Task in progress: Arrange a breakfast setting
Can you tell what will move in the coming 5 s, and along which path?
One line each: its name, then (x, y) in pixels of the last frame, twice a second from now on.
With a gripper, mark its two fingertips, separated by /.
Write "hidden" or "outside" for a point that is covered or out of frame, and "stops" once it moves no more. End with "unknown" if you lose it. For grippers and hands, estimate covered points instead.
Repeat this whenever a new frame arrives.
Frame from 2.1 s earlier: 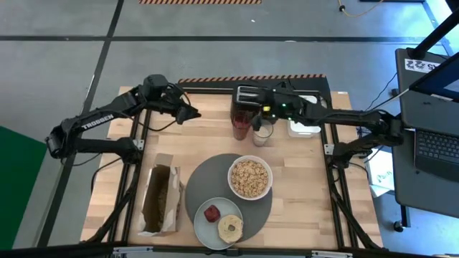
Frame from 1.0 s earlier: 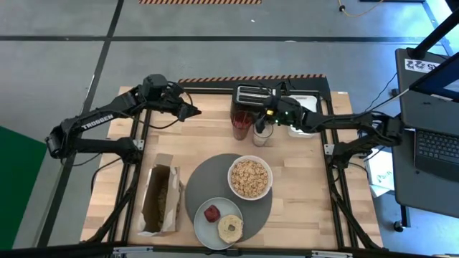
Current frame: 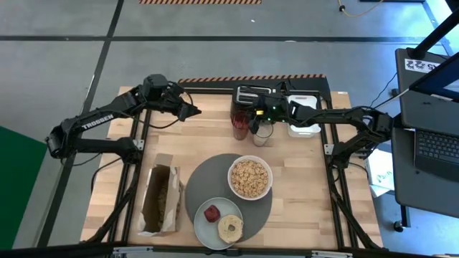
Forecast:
gold spoon: (242, 125) (242, 123) (242, 120) (241, 115) (239, 119) (232, 128) (227, 133) (224, 135) (220, 136) (217, 138) (214, 139)
robot's left gripper: (198, 109)/(201, 112) (197, 108)/(201, 111) (197, 108)/(201, 111) (205, 103)/(205, 112) (211, 104)/(209, 112) (225, 118)/(221, 119) (229, 128)/(225, 127) (228, 127)/(226, 126) (227, 126)/(227, 126) (225, 129)/(225, 129) (216, 132)/(215, 132)
robot's right gripper: (241, 114)/(244, 109) (241, 110)/(242, 109) (240, 110)/(240, 109) (241, 100)/(241, 99) (239, 95)/(239, 95) (231, 105)/(231, 105) (223, 110)/(223, 110) (220, 113)/(220, 113) (218, 109)/(218, 109) (218, 104)/(217, 102) (228, 89)/(226, 85)

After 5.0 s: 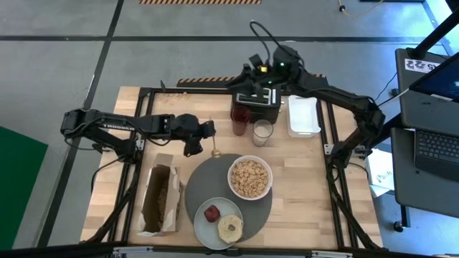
gold spoon: (214, 139) (215, 150) (217, 161) (217, 172) (219, 176) (221, 176) stops
robot's left gripper: (216, 132)/(215, 132) (210, 140)/(210, 140) (217, 154)/(217, 154) (220, 165)/(219, 165) (222, 168)/(222, 168) (224, 169)/(222, 169) (225, 167)/(223, 168) (217, 153)/(215, 154) (196, 163)/(196, 163) (183, 177)/(183, 177) (177, 182)/(177, 182)
robot's right gripper: (228, 89)/(226, 85) (238, 93)/(238, 88) (249, 96)/(250, 91) (258, 104)/(259, 98) stops

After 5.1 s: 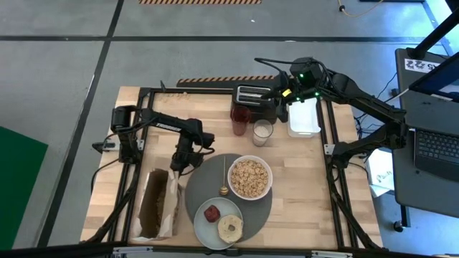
robot's left gripper: (176, 181)/(176, 181) (174, 174)/(174, 174) (203, 157)/(203, 157) (220, 102)/(220, 102) (187, 101)/(187, 101) (181, 118)/(181, 118) (181, 128)/(181, 128) (181, 130)/(181, 130) (185, 146)/(185, 146) stops
robot's right gripper: (260, 105)/(261, 98) (260, 104)/(261, 98) (252, 104)/(252, 96) (280, 105)/(280, 104) (309, 104)/(309, 104) (312, 123)/(312, 123) (299, 134)/(299, 134) (291, 141)/(291, 141) (287, 148)/(287, 148) stops

